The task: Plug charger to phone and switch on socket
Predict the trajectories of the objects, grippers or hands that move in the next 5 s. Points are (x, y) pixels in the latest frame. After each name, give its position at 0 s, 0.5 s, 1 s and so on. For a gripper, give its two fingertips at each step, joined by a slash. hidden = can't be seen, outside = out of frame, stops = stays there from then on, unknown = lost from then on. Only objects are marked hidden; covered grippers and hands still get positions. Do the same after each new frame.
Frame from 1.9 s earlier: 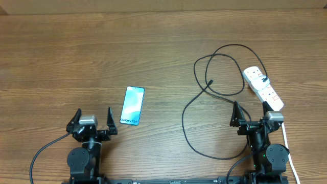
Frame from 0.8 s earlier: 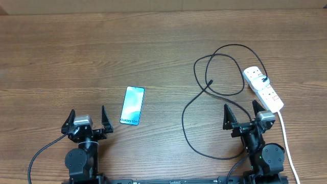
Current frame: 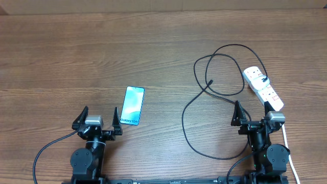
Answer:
robot's left gripper: (88, 107)/(116, 108) (88, 107)/(116, 108) (88, 107)/(116, 108) (88, 107)/(116, 108) (87, 107)/(115, 108) (86, 99)/(116, 104) (42, 94)/(85, 96) (91, 55)/(121, 57) (115, 82)/(140, 80) (121, 96)/(146, 94) (121, 95)/(145, 96)

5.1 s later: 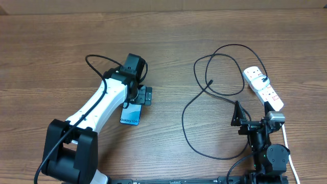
Galaxy smartphone with blue screen: (132, 106) (132, 106) (132, 106) (132, 106) (133, 106) (141, 107) (154, 109) (167, 107) (176, 98) stops
robot's left gripper: (122, 98)/(146, 100) (121, 105)/(144, 107) (121, 104)/(144, 106) (122, 105)/(144, 108) (123, 105)/(144, 107) (125, 105)/(142, 107) (146, 109)/(161, 109) (163, 110)/(174, 103) (174, 102)/(181, 89) stops

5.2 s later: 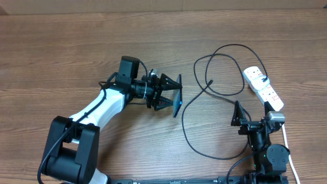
Galaxy smartphone with blue screen: (177, 96) (175, 92) (172, 90) (171, 88) (168, 83) (165, 79) (159, 75) (157, 75) (155, 75) stops
robot's left gripper: (175, 102)/(181, 88) (171, 96)/(180, 88) (167, 93)/(177, 85) (164, 91)/(173, 81) (166, 87)/(172, 76) (165, 85)/(171, 73) (155, 80)/(159, 67) (156, 81)/(159, 67) (154, 81)/(156, 66) stops
robot's right gripper: (238, 102)/(265, 102) (238, 102)/(265, 102) (239, 102)/(266, 102) (223, 110)/(237, 102) (219, 99)/(236, 95) (180, 93)/(198, 90) (156, 95)/(179, 88) (150, 84)/(175, 80) (149, 82)/(168, 78) (151, 80)/(159, 78) (156, 80)/(158, 79)

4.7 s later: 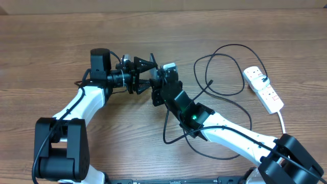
Galaxy smartphone with blue screen: (154, 75) (154, 73) (154, 68) (166, 70) (180, 73) (172, 82) (160, 95) (157, 102) (155, 101) (152, 101) (150, 108)
robot's left gripper: (154, 81)/(156, 66) (154, 81)/(156, 65) (153, 81)/(156, 61) (144, 67)/(144, 56) (108, 107)/(127, 94) (122, 106)/(128, 91) (155, 107)/(155, 92) (152, 102)/(151, 90) (152, 93)/(152, 89) (147, 98)/(147, 97) (144, 104)/(144, 103)
robot's right gripper: (153, 80)/(158, 79) (157, 79)/(158, 79) (156, 79)/(156, 79) (203, 69)/(203, 69) (206, 75)/(206, 75) (175, 86)/(175, 86) (159, 100)/(159, 101) (161, 105)/(161, 105) (158, 101)/(159, 103) (164, 96)/(173, 107) (198, 86)/(211, 92)

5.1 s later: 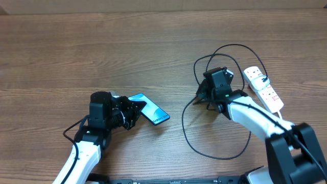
Galaxy smartphone with blue screen: (149, 109) (149, 109) (147, 108) (146, 108) (146, 109) (144, 100) (146, 96) (148, 93) (149, 90) stops
black charger cable: (221, 95) (221, 96) (222, 100) (222, 101) (222, 101) (223, 103) (220, 105) (218, 106) stops
robot's left gripper: (145, 104)/(145, 104) (145, 104)/(145, 104) (142, 103)/(142, 102) (142, 103)/(142, 102) (143, 107)/(143, 107) (134, 87)/(134, 86) (142, 85)/(142, 84) (146, 82)/(146, 82) stops
robot's right gripper: (201, 87)/(213, 93) (198, 97)/(201, 99) (189, 115)/(200, 120) (198, 101)/(209, 106) (202, 105)/(205, 106) (195, 114)/(195, 114) (174, 135)/(174, 135) (165, 134)/(165, 134) (163, 132)/(163, 132) stops

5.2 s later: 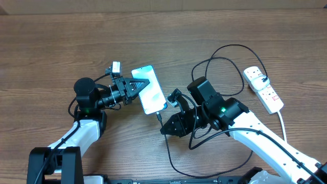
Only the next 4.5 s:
Galaxy smartphone with blue screen: (149, 89) (149, 89) (149, 89) (148, 88) (150, 89) (152, 91) (152, 88) (152, 86) (154, 87) (158, 93)
robot's left gripper: (148, 82)/(148, 82) (148, 82)/(148, 82) (148, 82)/(148, 82) (148, 82)/(148, 81) (151, 83)/(151, 82) (151, 84)/(151, 84) (151, 82)/(151, 82) (150, 81)/(150, 80) (157, 79)/(157, 79) (165, 93)/(166, 93)
robot's right gripper: (163, 131)/(163, 131) (162, 131)/(162, 130) (162, 130)/(162, 130) (161, 129)/(161, 129) (158, 123)/(160, 121) (164, 132)/(183, 118) (158, 127)/(164, 124) (158, 119)/(158, 119) (158, 120)/(162, 118) (171, 118)/(187, 109)

